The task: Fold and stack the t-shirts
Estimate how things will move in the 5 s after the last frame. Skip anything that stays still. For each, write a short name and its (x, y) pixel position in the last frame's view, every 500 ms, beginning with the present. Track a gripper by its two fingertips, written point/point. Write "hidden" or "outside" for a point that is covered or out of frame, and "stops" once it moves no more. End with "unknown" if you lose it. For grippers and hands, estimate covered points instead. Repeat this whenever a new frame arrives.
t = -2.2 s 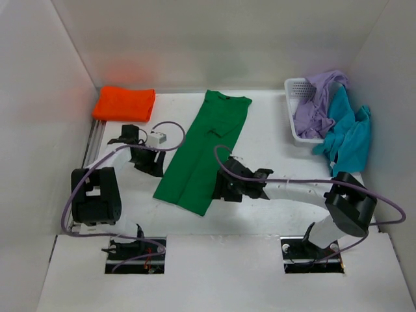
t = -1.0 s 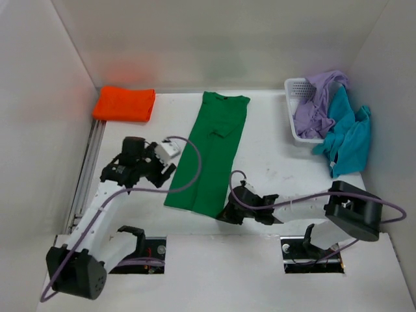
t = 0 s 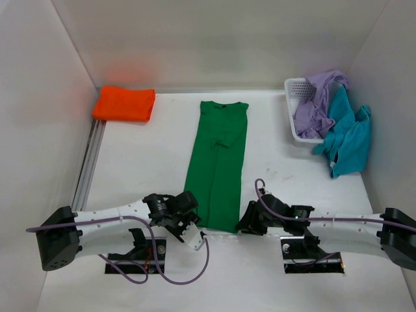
green t-shirt: (218, 166) (218, 166) (218, 157) (218, 146) (218, 144) (218, 144) (218, 144) (218, 144) (217, 152) (214, 171) (214, 182)
robot's left gripper: (185, 216)/(179, 224) (184, 219)/(184, 219) (192, 165)/(192, 166) (196, 153)/(196, 153) (196, 148)/(196, 150) (186, 127)/(188, 137) (186, 175)/(183, 189) (191, 169)/(189, 179) (189, 179)/(189, 179) (180, 193)/(180, 193) (191, 166)/(191, 166)
robot's right gripper: (235, 228)/(242, 230) (234, 230)/(234, 230) (237, 180)/(237, 180) (240, 164)/(240, 164) (239, 159)/(240, 159) (244, 136)/(248, 138) (236, 178)/(245, 181) (234, 183)/(241, 187) (236, 187)/(236, 187) (233, 205)/(233, 205) (246, 177)/(246, 177)

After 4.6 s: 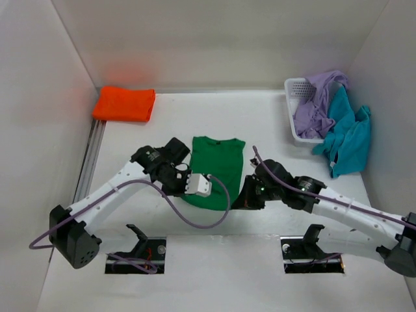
green t-shirt: (214, 174) (214, 184) (216, 179) (218, 175) (218, 175) (218, 172) (218, 166) (217, 165) (213, 163) (210, 161) (183, 137)
robot's left gripper: (179, 195)/(179, 195) (189, 169)/(190, 169) (200, 152)/(200, 153) (201, 135)/(205, 141) (200, 127)/(205, 133) (204, 144)/(209, 148) (192, 123)/(203, 129) (188, 153)/(199, 157) (199, 161)/(209, 164) (200, 161)/(201, 161) (162, 125)/(163, 125)
robot's right gripper: (232, 206)/(232, 206) (245, 179)/(245, 179) (246, 168)/(246, 168) (249, 152)/(253, 155) (248, 151)/(248, 151) (246, 158)/(246, 158) (245, 139)/(250, 142) (241, 163)/(251, 167) (238, 167)/(246, 172) (241, 170)/(250, 174) (260, 156)/(267, 162)

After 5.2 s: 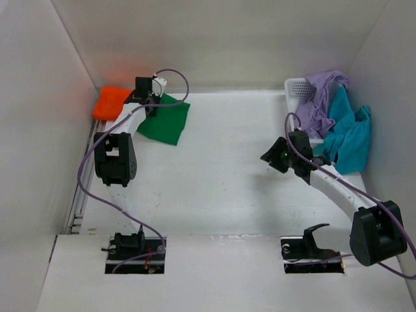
green t-shirt: (164, 119) (146, 107) (134, 101) (130, 106) stops
teal t-shirt: (346, 135) (346, 135) (346, 135) (346, 135) (346, 135) (346, 135) (345, 135) (342, 134) (295, 136) (227, 145) (215, 159)
robot's left gripper: (150, 110)/(151, 110) (136, 91)/(137, 91) (116, 88)/(117, 89) (98, 100)/(105, 102) (106, 101)/(118, 105) (149, 127)/(160, 133) (151, 131)/(162, 136) (151, 131)/(162, 136) (138, 125)/(151, 130) (116, 125)/(132, 127) (164, 160)/(172, 169)
robot's right gripper: (261, 157)/(269, 163) (266, 164)/(274, 170) (267, 166)/(275, 172) (261, 165)/(271, 171) (271, 139)/(283, 144) (345, 135)/(360, 145) (348, 147)/(348, 148) (359, 124)/(359, 124) (301, 54)/(301, 54) (256, 86)/(265, 89) (255, 149)/(267, 153)

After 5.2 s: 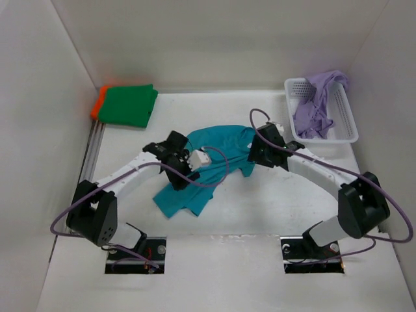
teal t-shirt: (209, 165) (209, 165) (214, 149) (226, 123) (225, 150) (222, 169) (221, 170) (221, 169) (221, 156) (221, 144) (222, 161)
robot's left gripper: (178, 175)/(184, 186) (200, 196)/(203, 208) (194, 187)/(194, 187) (153, 80)/(153, 80) (164, 190)/(165, 193) (173, 151)/(179, 160) (191, 155)/(197, 159) (197, 158)/(197, 158) (173, 102)/(173, 102) (147, 147)/(147, 147) (141, 177)/(141, 177)
robot's right gripper: (249, 158)/(261, 161) (242, 166)/(245, 168) (256, 155)/(256, 155) (290, 94)/(290, 94) (269, 156)/(269, 156) (264, 164)/(264, 164) (265, 173)/(265, 173) (266, 172)/(266, 172) (282, 140)/(282, 141) (253, 184)/(255, 184) (255, 210)/(263, 214)

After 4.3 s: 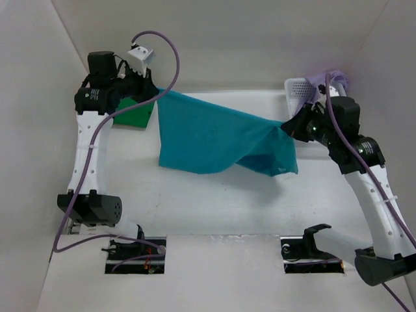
teal t-shirt: (221, 137) (222, 154) (222, 171) (216, 167) (211, 164) (209, 163) (209, 163) (209, 163) (211, 162) (215, 156) (209, 147)
robot's left gripper: (158, 91)/(158, 91) (147, 176)/(147, 176) (140, 177)/(140, 177) (138, 175)/(138, 175) (142, 163)/(142, 163) (144, 162)/(144, 162) (145, 163)/(145, 163) (145, 163)/(145, 163) (144, 163)/(144, 163) (123, 144)/(123, 144) (84, 90)/(84, 90)
robot's right gripper: (282, 125)/(283, 126) (246, 204)/(254, 204) (261, 207)/(270, 213) (260, 202)/(260, 202) (235, 152)/(239, 153) (243, 152)/(247, 153) (246, 171)/(255, 173) (250, 171)/(261, 172) (253, 172)/(253, 172) (284, 136)/(284, 136) (334, 127)/(334, 127)

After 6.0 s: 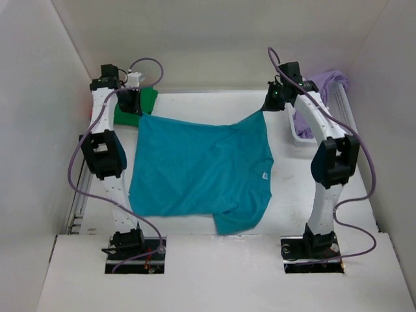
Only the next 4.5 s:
teal t-shirt: (204, 170) (205, 163) (205, 158) (205, 158) (205, 158) (206, 159) (209, 161) (213, 162) (214, 162) (214, 156)
robot's left gripper: (142, 114)/(142, 114) (143, 102)/(143, 102) (133, 101)/(144, 103) (125, 160)/(136, 163) (126, 180)/(135, 183) (123, 174)/(132, 177) (144, 187)/(148, 198) (139, 187)/(142, 199) (141, 193)/(141, 193) (140, 170)/(140, 170)
robot's right gripper: (263, 108)/(263, 108) (263, 98)/(263, 98) (258, 99)/(269, 104) (247, 192)/(258, 194) (239, 217)/(249, 222) (244, 217)/(244, 217) (259, 220)/(262, 222) (253, 228)/(260, 231) (251, 230)/(251, 230) (262, 189)/(262, 189)

